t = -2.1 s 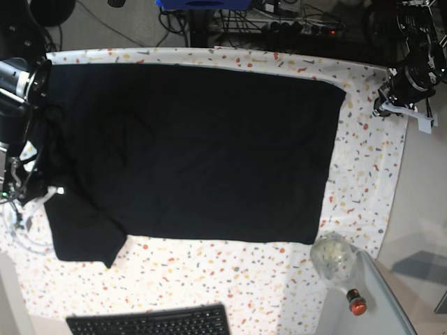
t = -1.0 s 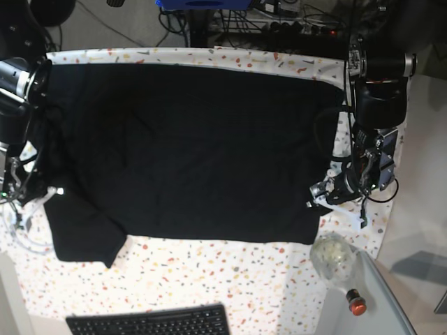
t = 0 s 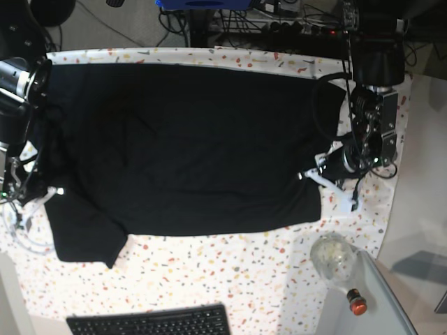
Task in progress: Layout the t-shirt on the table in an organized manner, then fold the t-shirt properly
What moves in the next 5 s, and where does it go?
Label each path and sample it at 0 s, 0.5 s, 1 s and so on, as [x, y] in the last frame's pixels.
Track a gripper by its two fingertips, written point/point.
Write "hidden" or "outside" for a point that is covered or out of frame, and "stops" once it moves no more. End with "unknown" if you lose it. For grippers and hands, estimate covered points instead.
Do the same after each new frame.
black t-shirt: [177, 152] [174, 149] [173, 148] [173, 148] [173, 148] [175, 152] [179, 158] [175, 157] [170, 152] [169, 140] [168, 128]
robot's left gripper: [314, 179]/[313, 179] [318, 154]/[316, 155] [370, 178]/[340, 192] [335, 193]/[303, 201] [315, 194]/[302, 198] [313, 205]/[311, 205] [317, 239]/[316, 239] [315, 232]/[314, 233] [315, 208]/[314, 208] [328, 195]/[327, 195] [326, 168]/[325, 168]
robot's right gripper: [42, 194]/[42, 194] [42, 195]/[42, 195] [43, 195]/[43, 195] [49, 194]/[49, 194] [48, 194]/[47, 194] [46, 208]/[46, 208] [38, 240]/[38, 240] [41, 232]/[41, 232] [27, 221]/[27, 221] [20, 202]/[20, 202] [17, 176]/[17, 176]

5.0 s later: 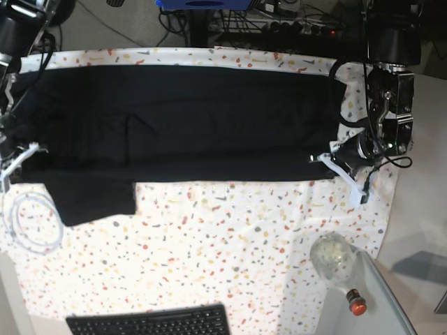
black t-shirt: [168, 128] [168, 124] [168, 121] [168, 119] stops
robot's left gripper: [327, 171]/[326, 171] [327, 153]/[325, 153] [331, 150]/[330, 150] [328, 138]/[326, 138] [330, 132]/[329, 131] [352, 136]/[327, 135] [355, 135]/[355, 135] [336, 111]/[335, 111] [347, 115]/[347, 115] [349, 124]/[349, 124] [349, 124]/[349, 124]
robot's right gripper: [18, 178]/[17, 178] [15, 156]/[14, 155] [20, 142]/[19, 142] [19, 151]/[19, 151] [21, 146]/[21, 146] [9, 151]/outside [29, 164]/[29, 164] [24, 168]/[24, 168] [20, 197]/[20, 197] [74, 205]/[62, 203] [71, 201]/[70, 201]

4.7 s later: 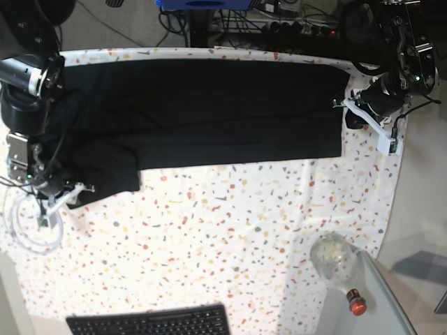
robot's left gripper: [349, 124]/[349, 124] [349, 123]/[349, 123] [351, 126]/[351, 126] [354, 126]/[354, 126] [355, 122]/[355, 122] [356, 124]/[355, 124] [358, 124]/[358, 124] [365, 126]/[365, 126] stops
robot's right gripper: [78, 204]/[67, 202] [68, 204]/[67, 204] [54, 176]/[54, 176] [75, 213]/[56, 211] [78, 205]/[64, 202] [65, 191]/[64, 191] [55, 165]/[54, 165] [69, 123]/[68, 123] [74, 102]/[71, 103] [71, 109]/[63, 111] [49, 103]/[28, 100]

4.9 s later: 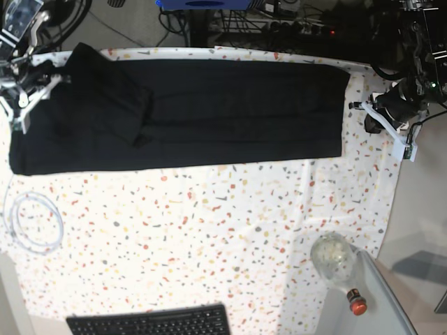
robot's right gripper: [47, 100]/[33, 99] [42, 76]/[22, 75] [68, 71]/[50, 69] [81, 68]/[64, 65] [81, 67]/[64, 65] [77, 62]/[76, 61] [63, 111]/[62, 111] [71, 126]/[71, 126] [51, 144]/[40, 143] [71, 132]/[71, 132] [70, 130]/[70, 130]

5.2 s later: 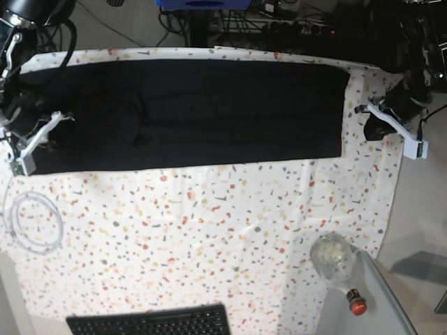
black t-shirt: [172, 114] [172, 114] [172, 114] [175, 114] [200, 120] [169, 120] [164, 120] stops
robot's left gripper: [370, 137]/[370, 137] [373, 121]/[344, 121] [346, 120]/[316, 122] [331, 114]/[329, 114] [344, 128]/[341, 128] [241, 136]/[238, 135] [214, 130]/[211, 130] [202, 125]/[199, 124] [195, 132]/[191, 131] [198, 134]/[185, 129] [164, 141]/[137, 125]
robot's right gripper: [58, 150]/[58, 150] [53, 160]/[53, 160] [55, 156]/[54, 156] [54, 155]/[54, 155] [57, 147]/[56, 147] [56, 148]/[55, 148] stops

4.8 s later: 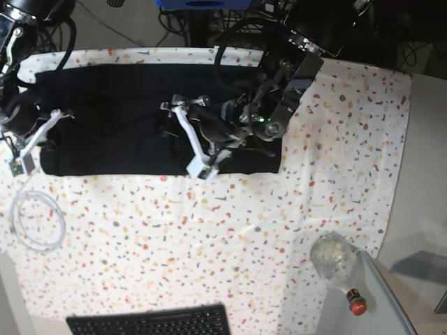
black t-shirt: [161, 119] [161, 119] [161, 119] [161, 119] [161, 119] [161, 119] [159, 118] [147, 110] stops
robot's left gripper: [187, 140]/[159, 128] [192, 149]/[178, 141] [185, 163]/[185, 163] [158, 161]/[158, 161] [218, 99]/[218, 99] [215, 85]/[215, 85] [208, 154]/[208, 154] [199, 147]/[199, 147] [327, 136]/[327, 136] [307, 115]/[306, 115] [259, 119]/[259, 119]
robot's right gripper: [56, 151]/[56, 151] [56, 151]/[56, 151] [57, 151]/[57, 151] [56, 151]/[56, 151] [55, 151]/[54, 151] [56, 151]/[56, 151] [57, 152]/[57, 152] [37, 155]/[37, 154] [32, 142]/[16, 134] [38, 130]/[24, 121] [52, 125]/[40, 115]

